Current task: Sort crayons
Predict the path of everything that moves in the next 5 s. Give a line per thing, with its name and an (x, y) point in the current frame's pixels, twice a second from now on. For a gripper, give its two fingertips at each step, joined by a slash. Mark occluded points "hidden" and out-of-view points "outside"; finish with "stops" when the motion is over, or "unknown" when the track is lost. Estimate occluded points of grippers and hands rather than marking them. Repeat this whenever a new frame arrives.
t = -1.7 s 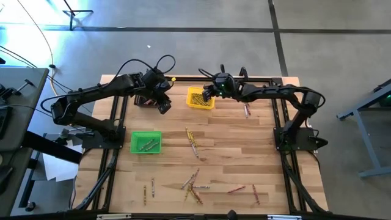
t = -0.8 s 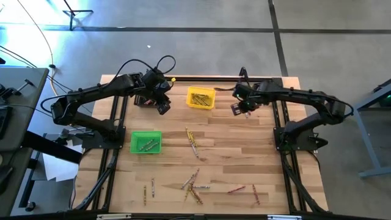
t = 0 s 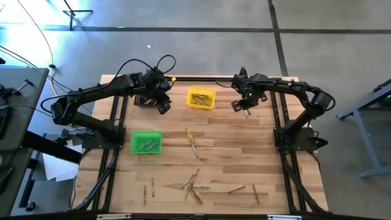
white crayon: (246, 111) (246, 111) (246, 111) (246, 111) (234, 106) (215, 92) (206, 87) (204, 89) (201, 91) (199, 92) hidden
robot's left gripper: (169, 99)/(170, 101) (170, 98)/(171, 101) (170, 98)/(172, 100) (170, 98)/(172, 100) (169, 99)/(171, 102) (191, 93)/(191, 96) (198, 83)/(198, 85) (206, 87)/(207, 90) (206, 89)/(206, 89) (180, 109)/(180, 109) (141, 129)/(142, 130)
robot's right gripper: (244, 109)/(247, 108) (243, 109)/(246, 108) (244, 114)/(247, 114) (243, 114)/(245, 113) (237, 115)/(237, 115) (214, 89)/(214, 89) (204, 90)/(204, 89) (203, 92)/(203, 91) (203, 93)/(204, 93) (215, 106)/(218, 103) (220, 106)/(223, 104)

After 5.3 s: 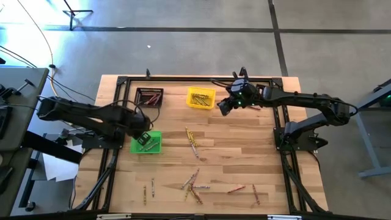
red crayon: (253, 108) hidden hidden (253, 108) (252, 109) (251, 110) (250, 112) (239, 112) (227, 112) (214, 111) (213, 112)
robot's left gripper: (139, 134)/(141, 135) (147, 143)/(147, 144) (175, 126)/(175, 128) (177, 104)/(178, 106) (175, 87)/(176, 88) (176, 90)/(177, 91) (178, 94)/(178, 95) (179, 102)/(179, 104) (191, 104)/(192, 105) (204, 111)/(204, 112) (204, 109)/(204, 113)
robot's right gripper: (218, 104)/(221, 102) (225, 114)/(228, 112) (250, 111)/(254, 108) (256, 108)/(260, 106) (255, 109)/(258, 106) (252, 111)/(255, 108) (249, 116)/(250, 115) (239, 115)/(239, 115) (214, 101)/(214, 101) (211, 113)/(211, 112) (212, 115)/(213, 115)

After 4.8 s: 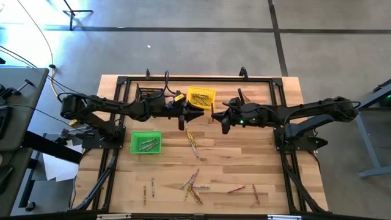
red crayon: (213, 112) (213, 112) (209, 114) (209, 114) (209, 114) (209, 114) (178, 105) (152, 99) stops
robot's left gripper: (204, 110)/(204, 113) (204, 106)/(205, 111) (205, 108)/(207, 111) (215, 110)/(216, 114) (215, 113)/(215, 114) (214, 111)/(214, 111) (176, 95)/(176, 96) (150, 93)/(151, 94) (163, 93)/(165, 95) (188, 86)/(189, 88) (190, 80)/(192, 82)
robot's right gripper: (212, 115)/(212, 115) (212, 115)/(212, 115) (209, 116)/(209, 116) (209, 116)/(209, 116) (209, 116)/(209, 116) (212, 118)/(213, 116) (228, 120)/(231, 118) (232, 118)/(236, 116) (245, 108)/(250, 106) (244, 107)/(248, 106) (245, 104)/(249, 103)

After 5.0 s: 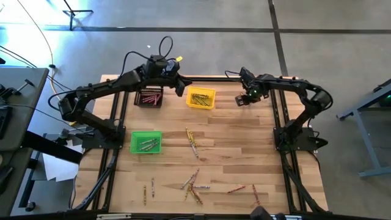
yellow crayon: (246, 98) (246, 98) hidden hidden hidden hidden hidden (202, 92) (202, 94) (201, 96) (200, 98)
red crayon: (246, 97) (246, 97) hidden hidden hidden hidden hidden (251, 87) stops
robot's left gripper: (190, 80)/(192, 82) (189, 75)/(190, 76) (188, 75)/(190, 76) (188, 75)/(190, 76) (187, 73)/(189, 74) (187, 72)/(189, 73) (184, 75)/(187, 76) (185, 75)/(187, 77) (186, 77)/(188, 79) (183, 78)/(185, 79) (182, 74)/(184, 76)
robot's right gripper: (245, 104)/(249, 103) (244, 103)/(248, 102) (242, 104)/(245, 103) (244, 97)/(248, 95) (245, 100)/(248, 99) (243, 100)/(243, 100) (226, 91)/(226, 91) (202, 87)/(202, 87) (201, 93)/(201, 92) (217, 88)/(220, 86) (246, 83)/(249, 82)

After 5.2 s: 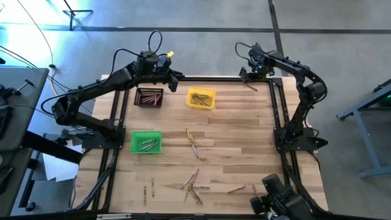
red crayon: (251, 87) (251, 87) (250, 87) (250, 89) (229, 84) (209, 81) (197, 79) (195, 79) stops
robot's left gripper: (182, 74)/(184, 76) (182, 75)/(184, 76) (182, 75)/(184, 76) (181, 76)/(183, 77) (166, 90)/(168, 92) (180, 83)/(181, 84) (192, 76)/(192, 79) (191, 74)/(193, 77) (193, 77)/(195, 79) stops
robot's right gripper: (250, 82)/(254, 81) (251, 90)/(255, 88) (250, 92)/(252, 91) (251, 92)/(251, 92) (232, 86)/(232, 86) (208, 83)/(208, 83) (198, 81)/(198, 81) (196, 81)/(196, 80) (193, 82)/(193, 82) (193, 83)/(193, 83) (195, 86)/(196, 84)

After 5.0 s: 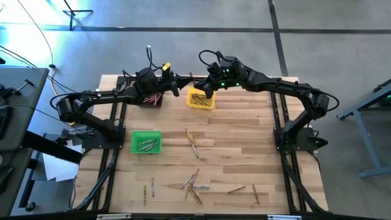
red crayon: (193, 80) hidden hidden hidden hidden hidden (151, 95) stops
robot's left gripper: (193, 78)/(193, 78) (168, 81)/(168, 81) (145, 92)/(145, 92) (146, 93)/(149, 95) (172, 100)/(174, 102) (176, 115)/(177, 118) (180, 139)/(180, 142) (183, 145)/(182, 148) (184, 143)/(183, 146) (184, 142)/(183, 145) (186, 137)/(185, 140)
robot's right gripper: (195, 86)/(196, 84) (206, 89)/(208, 87) (210, 89)/(212, 87) (222, 105)/(224, 103) (239, 139)/(242, 137) (239, 179)/(241, 176) (241, 214)/(242, 210) (240, 197)/(240, 193) (239, 193)/(238, 189) (237, 187)/(236, 183) (236, 187)/(236, 186)

